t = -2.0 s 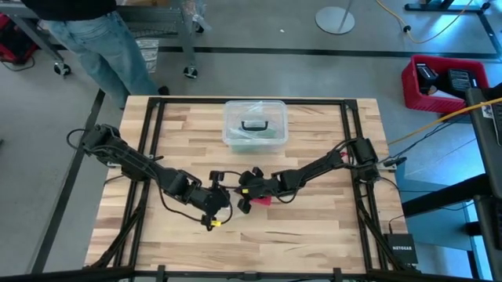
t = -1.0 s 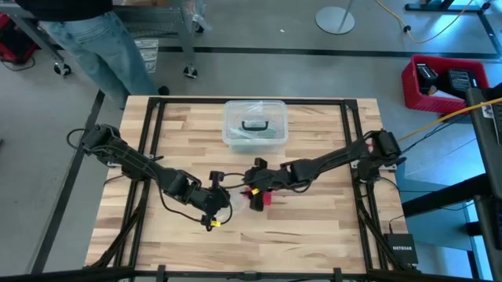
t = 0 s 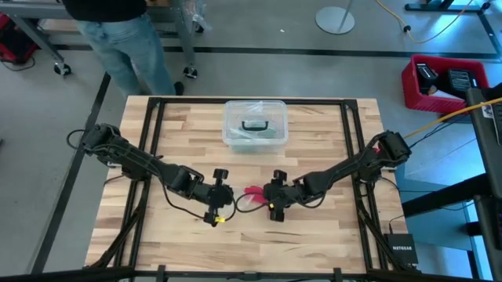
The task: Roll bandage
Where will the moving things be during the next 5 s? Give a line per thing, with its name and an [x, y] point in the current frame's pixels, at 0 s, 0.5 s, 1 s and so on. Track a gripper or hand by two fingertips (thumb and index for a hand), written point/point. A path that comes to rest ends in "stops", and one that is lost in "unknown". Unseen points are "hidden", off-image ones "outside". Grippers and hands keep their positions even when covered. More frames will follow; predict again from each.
pink bandage: [256, 194] [255, 193] [255, 193] [255, 192] [255, 190] [254, 186] [254, 198] [253, 214] [251, 210] [248, 201] [252, 215]
clear plastic bag: [235, 206] [234, 209] [233, 211] [233, 213] [233, 213] [233, 214] [230, 214] [225, 213] [224, 212] [224, 210] [220, 204]
robot's left gripper: [232, 200]/[232, 200] [230, 194]/[228, 202] [217, 198]/[216, 206] [212, 204]/[212, 212] [215, 205]/[215, 214] [215, 205]/[216, 213] [212, 212]/[214, 219] [213, 184]/[216, 191] [215, 206]/[217, 214] [204, 203]/[207, 211] [205, 189]/[208, 196]
robot's right gripper: [263, 203]/[265, 191] [260, 204]/[261, 192] [255, 202]/[256, 190] [261, 202]/[264, 186] [260, 200]/[262, 188] [263, 191]/[265, 182] [250, 195]/[251, 186] [258, 220]/[259, 211] [258, 199]/[259, 189] [254, 210]/[255, 201] [258, 223]/[258, 214]

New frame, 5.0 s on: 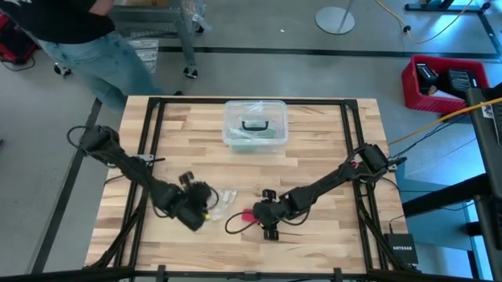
pink bandage: [252, 215] [252, 214] [252, 213] [253, 212] [247, 214] [242, 215] [241, 215] [240, 210] [238, 208] [236, 203] [235, 194]
clear plastic bag: [220, 204] [220, 202] [221, 200] [222, 198] [226, 197] [230, 195] [238, 194] [239, 196] [237, 200] [234, 200] [234, 194]
robot's left gripper: [205, 189]/[208, 196] [231, 216]/[232, 224] [227, 204]/[228, 212] [226, 207]/[227, 215] [229, 205]/[229, 205] [234, 203]/[234, 203] [238, 205]/[238, 205] [239, 210]/[239, 210] [236, 213]/[236, 213] [236, 213]/[236, 214] [238, 204]/[238, 204]
robot's right gripper: [258, 223]/[258, 214] [259, 219]/[259, 209] [259, 219]/[259, 209] [259, 218]/[259, 209] [254, 221]/[254, 211] [244, 221]/[243, 211] [242, 218]/[242, 208] [244, 215]/[245, 205] [242, 220]/[243, 210] [237, 208]/[240, 199] [236, 206]/[239, 197]

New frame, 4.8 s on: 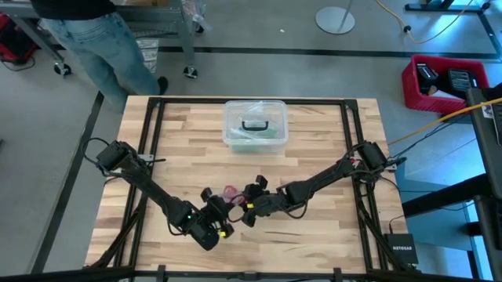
pink bandage: [235, 197] [236, 190] [239, 175] [246, 180] [247, 182] [248, 178] stops
clear plastic bag: [234, 197] [235, 190] [239, 175] [245, 180] [244, 181] [245, 178] [244, 176] stops
robot's left gripper: [235, 204]/[235, 204] [239, 196]/[239, 196] [248, 183]/[248, 183] [258, 194]/[258, 194] [260, 195]/[260, 195] [260, 189]/[260, 189] [259, 190]/[259, 190] stops
robot's right gripper: [236, 204]/[240, 195] [238, 198]/[240, 188] [241, 180]/[244, 171] [250, 188]/[253, 179] [244, 189]/[248, 176] [249, 179]/[254, 166] [247, 184]/[251, 172] [252, 182]/[255, 168] [255, 178]/[259, 164] [274, 185]/[277, 170] [262, 192]/[266, 175]

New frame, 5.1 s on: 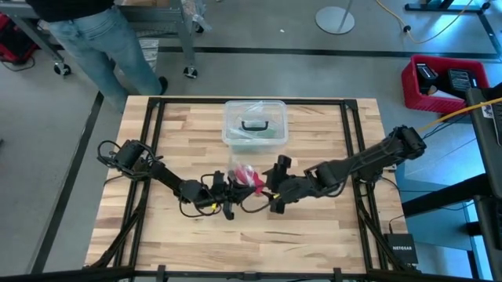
pink bandage: [249, 179] [245, 177] [247, 178] [253, 184] [260, 193] [261, 195] [262, 197] [263, 199] [260, 198] [255, 194] [256, 192]
clear plastic bag: [243, 173] [244, 174] [247, 178] [253, 185] [260, 193] [262, 197] [263, 198] [263, 199] [262, 196] [257, 192] [257, 191]
robot's left gripper: [256, 189]/[256, 189] [258, 194]/[258, 194] [261, 199]/[261, 199] [268, 206]/[268, 206] [270, 209]/[270, 209] [262, 213]/[263, 219] [257, 217]/[257, 223] [257, 211]/[258, 217] [256, 202]/[257, 209] [253, 198]/[254, 205] [243, 202]/[243, 210]
robot's right gripper: [260, 190]/[264, 174] [247, 184]/[252, 168] [251, 189]/[256, 172] [259, 197]/[264, 181] [265, 200]/[269, 185] [268, 200]/[273, 187] [267, 198]/[272, 184] [268, 198]/[274, 184] [274, 198]/[279, 184] [273, 211]/[276, 196] [264, 230]/[266, 214]

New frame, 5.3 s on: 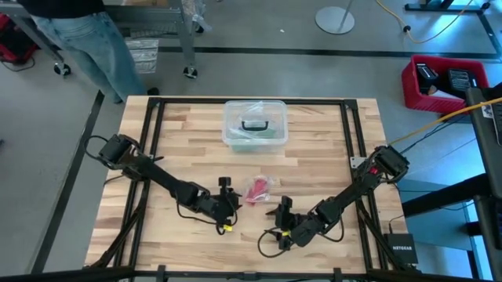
pink bandage: [257, 190] [258, 188] [255, 184] [248, 193] [248, 194] [248, 195] [248, 195] [244, 195] [242, 192] [242, 189] [243, 194]
clear plastic bag: [258, 189] [260, 186] [256, 182] [249, 190] [250, 191] [250, 192] [250, 192] [247, 192] stops
human hand: outside outside outside outside outside outside outside outside outside [116, 45]/[112, 51] [130, 34]/[126, 39]
robot's left gripper: [242, 196]/[242, 204] [244, 191]/[243, 199] [246, 194]/[246, 195] [250, 205]/[250, 205] [252, 205]/[252, 205] [252, 205]/[252, 205] [253, 206]/[253, 206] [256, 206]/[256, 206] [258, 209]/[258, 209] [257, 212]/[257, 212] [254, 209]/[254, 209]
robot's right gripper: [264, 230]/[266, 214] [264, 229]/[266, 214] [264, 226]/[266, 211] [261, 218]/[264, 202] [258, 220]/[259, 206] [263, 211]/[264, 202] [253, 206]/[253, 205] [246, 203]/[246, 203] [241, 198]/[242, 198] [241, 198]/[241, 198] [244, 213]/[246, 203]

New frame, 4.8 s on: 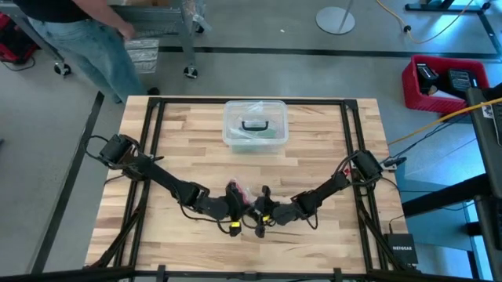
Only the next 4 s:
pink bandage: [240, 193] [247, 195] [257, 216] [264, 216] [265, 217] [266, 220] [267, 223] [272, 228] [274, 229]
clear plastic bag: [242, 192] [248, 193] [258, 213] [265, 214] [266, 215] [267, 217] [267, 222] [272, 226] [275, 227]
human hand: [134, 35]/[130, 40] [124, 33]/[120, 37] outside outside outside outside outside outside outside
robot's left gripper: [254, 211]/[254, 211] [256, 209]/[256, 209] [260, 214]/[260, 214] [264, 221]/[264, 221] [264, 220]/[264, 220] [264, 220]/[264, 220] [264, 220]/[264, 221] [259, 228]/[259, 228] [253, 220]/[251, 227]
robot's right gripper: [241, 210]/[242, 205] [254, 214]/[255, 202] [284, 229]/[283, 217] [287, 229]/[287, 216] [280, 222]/[281, 210] [278, 220]/[279, 208] [278, 215]/[278, 215] [286, 218]/[286, 218] [286, 218]/[286, 218]

